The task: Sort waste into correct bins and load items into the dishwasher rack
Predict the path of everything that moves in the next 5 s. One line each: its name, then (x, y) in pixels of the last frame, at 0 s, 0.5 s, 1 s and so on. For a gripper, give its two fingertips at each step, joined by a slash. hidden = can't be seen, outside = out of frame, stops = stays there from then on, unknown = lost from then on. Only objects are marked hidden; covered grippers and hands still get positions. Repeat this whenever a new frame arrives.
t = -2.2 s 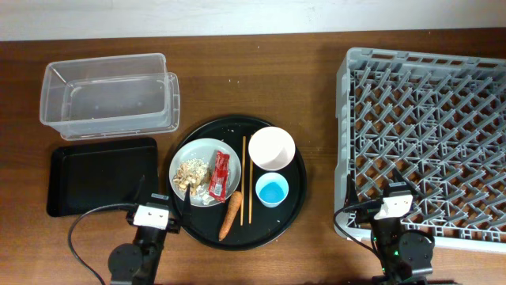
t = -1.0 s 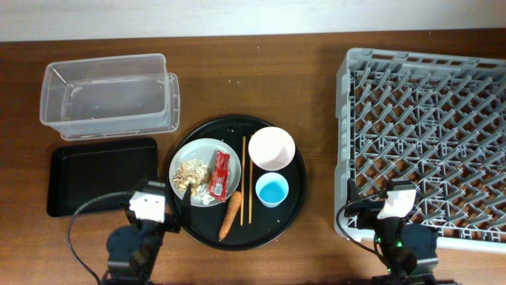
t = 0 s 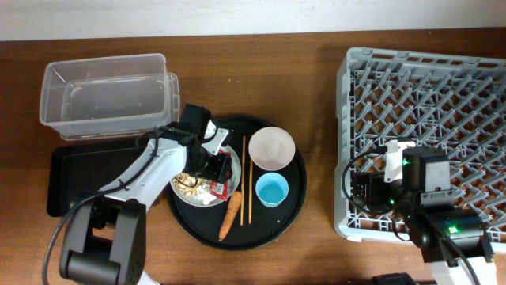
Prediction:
red wrapper: (221, 176) (189, 119) (160, 89) (156, 94) stops
crumpled white tissue: (206, 196) (206, 194) (206, 194) (207, 192) (198, 172) (152, 104) stops
blue cup: (272, 190) (272, 190) (272, 190) (272, 190) (272, 190) (272, 190) (272, 190) (271, 175) (268, 143) (287, 142) (289, 138)
robot's left gripper: (215, 172)/(232, 176) (216, 169)/(216, 169) (127, 81)/(149, 80) (199, 197)/(218, 199) (209, 171)/(209, 171) (127, 85)/(149, 81) (240, 171)/(261, 179) (252, 183)/(261, 188) (260, 143)/(260, 143) (279, 141)/(279, 141) (282, 138)/(282, 138)
robot's right gripper: (354, 179)/(397, 177) (354, 178)/(397, 177) (354, 179)/(397, 177) (355, 179)/(397, 177) (355, 179)/(397, 177) (355, 179)/(397, 177) (355, 179)/(397, 177) (355, 180)/(397, 178) (335, 159)/(373, 156) (292, 160)/(297, 136) (293, 157)/(296, 137)

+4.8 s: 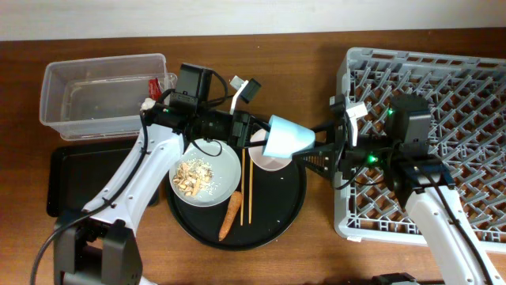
blue cup: (289, 138) (289, 138) (293, 134) (348, 154) (402, 174) (456, 195) (456, 195) (456, 195) (456, 195) hidden hidden
pale pink bowl: (272, 148) (272, 148) (272, 148) (272, 148) (272, 148) (272, 148) (272, 148) (296, 138) (419, 89) hidden (476, 120)
robot's left gripper: (281, 138)/(281, 138) (282, 138)/(282, 138) (221, 131)/(232, 129) (157, 147)/(175, 144) (156, 148)/(174, 145) (154, 149)/(176, 145) stops
robot's right gripper: (293, 157)/(296, 139) (294, 154)/(295, 137) (297, 143)/(306, 135) (412, 149)/(434, 156) (462, 180)/(479, 194) (438, 149)/(465, 177) (286, 135)/(311, 131) (293, 148)/(294, 148) (463, 90)/(463, 90) outside (470, 116)/(477, 118)

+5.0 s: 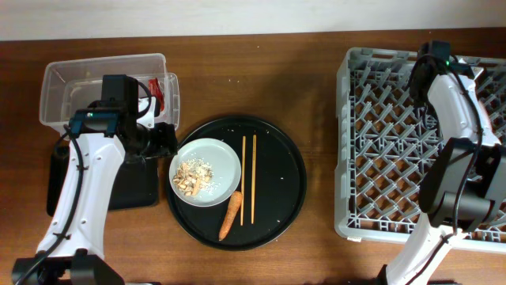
wooden chopstick: (254, 179) (254, 179) (254, 179) (254, 179) (306, 155) (361, 147) (357, 154) stops
wooden chopstick: (243, 180) (243, 180) (243, 180) (243, 180) (243, 180) (243, 180) (243, 180) (243, 180) (254, 179) (266, 177) (276, 173)
light grey plate: (205, 172) (205, 172) (205, 172) (205, 172) (205, 171) (206, 170) (206, 170) (206, 170) (217, 171) (228, 173) (228, 171)
rice and nut shell scraps: (193, 177) (193, 177) (193, 177) (193, 177) (193, 176) (194, 174) (194, 174) (194, 174) (205, 177) (216, 179) (216, 176)
carrot: (230, 215) (230, 215) (230, 215) (230, 215) (229, 214) (229, 214) (229, 214) (229, 214) (244, 213) (259, 212) (258, 214)
round black tray: (236, 182) (236, 182) (236, 182) (236, 182) (236, 182) (236, 182) (236, 182) (236, 182) (247, 181) (259, 179) (259, 180)
robot's right gripper: (470, 116)/(477, 118) (349, 114)/(372, 119) (250, 169)/(270, 167) (249, 175)/(266, 174) (276, 175)/(276, 175) (362, 139)/(363, 139) (311, 139)/(311, 139) (295, 175)/(295, 175) (306, 166)/(316, 164) (275, 186)/(289, 182) (264, 191)/(280, 187)

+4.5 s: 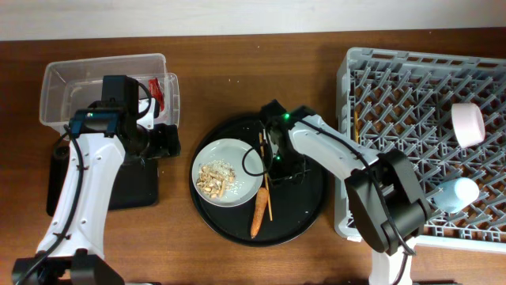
wooden chopstick: (266, 177) (276, 173) (285, 169) (344, 130) (355, 149) (357, 153) stops
light grey plate: (228, 173) (228, 171) (229, 169) (229, 168) (229, 168) (229, 168) (229, 167) (211, 162) (148, 162) (120, 160) (116, 152)
rice and nut shell scraps: (216, 179) (216, 176) (216, 172) (216, 171) (216, 171) (216, 171) (215, 170) (198, 163) hidden (115, 173) (115, 173)
carrot: (259, 212) (258, 214) (257, 215) (256, 216) (256, 216) (256, 216) (256, 216) (249, 216) (245, 215) stops
robot's left gripper: (147, 154)/(180, 148) (147, 154)/(180, 148) (147, 154)/(180, 148) (153, 148)/(185, 143) (200, 142)/(232, 146) (251, 147)/(288, 153) (262, 171)/(267, 172) (253, 167)/(253, 167) (184, 149)/(184, 149) (133, 138)/(133, 138) (116, 131)/(116, 131)
robot's right gripper: (275, 186)/(289, 182) (264, 191)/(280, 187) (280, 188)/(280, 188) (364, 137)/(364, 137) (356, 152)/(367, 153) (368, 165)/(383, 167) stops

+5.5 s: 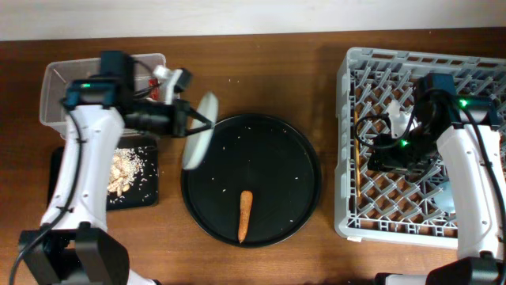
light grey plate: (200, 131) (243, 150) (251, 154) (250, 156) hidden hidden (410, 101) stops
carrot: (245, 215) (245, 215) (245, 215) (246, 215) (246, 215) (246, 215) (246, 216) (242, 216) (197, 198) (76, 173) (76, 194)
robot's left gripper: (200, 123)/(200, 123) (265, 150)/(288, 159) (136, 131)/(179, 124) (136, 131)/(179, 124) (136, 129)/(179, 122) (136, 128)/(179, 121) (201, 169)/(239, 175) (235, 209)/(253, 217) (209, 183)/(217, 185) (82, 177)/(88, 171) (100, 145)/(131, 128)
robot's right gripper: (370, 168)/(385, 170) (370, 168)/(385, 170) (273, 151)/(293, 147) (287, 150)/(288, 150) (475, 97)/(475, 97) (379, 110)/(406, 107) (385, 159)/(426, 175) (383, 161)/(423, 177) (383, 161)/(423, 177) (383, 161)/(423, 177) (337, 142)/(373, 144)

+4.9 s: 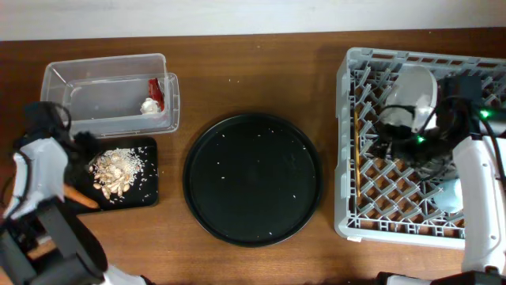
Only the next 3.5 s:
robot's left gripper: (79, 178)/(100, 157) (135, 189)/(175, 183) (116, 185)/(163, 183) (117, 187)/(164, 184) (117, 187)/(164, 184) (133, 191)/(177, 192) (139, 178)/(182, 183) (139, 178)/(182, 183)
robot's right gripper: (373, 154)/(412, 167) (339, 156)/(381, 154) (368, 198)/(415, 195) (371, 165)/(413, 167) (365, 171)/(405, 173) stops

